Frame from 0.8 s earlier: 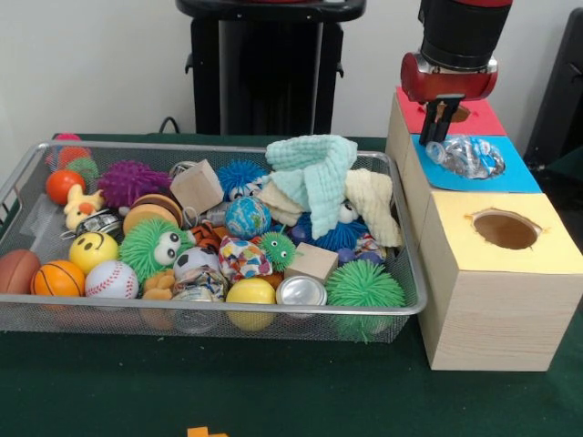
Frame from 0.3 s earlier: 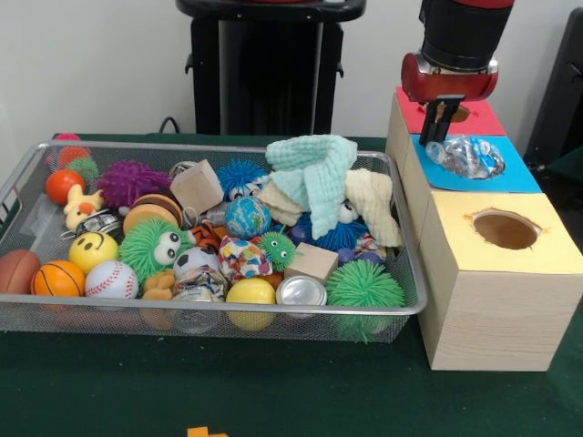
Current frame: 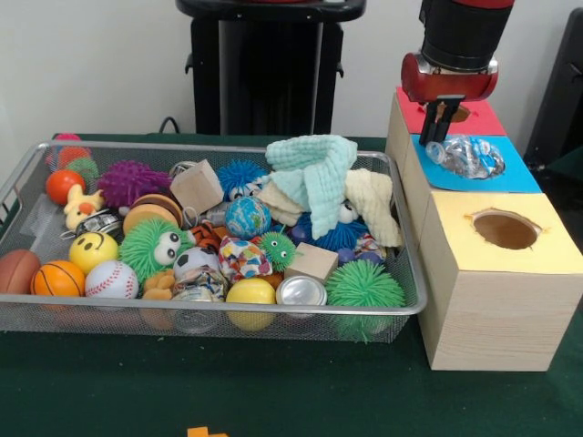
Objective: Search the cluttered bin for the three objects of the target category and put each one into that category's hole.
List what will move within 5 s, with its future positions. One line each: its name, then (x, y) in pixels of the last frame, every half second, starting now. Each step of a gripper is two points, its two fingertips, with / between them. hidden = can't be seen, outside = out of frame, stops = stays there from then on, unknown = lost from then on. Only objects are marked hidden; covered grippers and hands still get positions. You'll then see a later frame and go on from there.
gripper: (428, 146)/(428, 146) (429, 146)/(429, 146) (427, 146)/(427, 146) (425, 148)/(425, 148) (428, 148)/(428, 148) (431, 148)/(431, 148) (433, 148)/(433, 148) (437, 150)/(437, 150) (449, 159)/(449, 159) (504, 204)/(504, 204) (448, 174)/(448, 174)

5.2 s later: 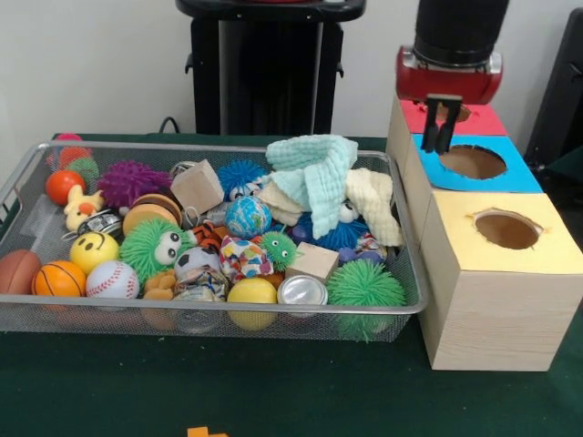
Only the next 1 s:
gripper: (418, 144)/(418, 144) (359, 128)/(359, 128) (283, 160)/(283, 160)

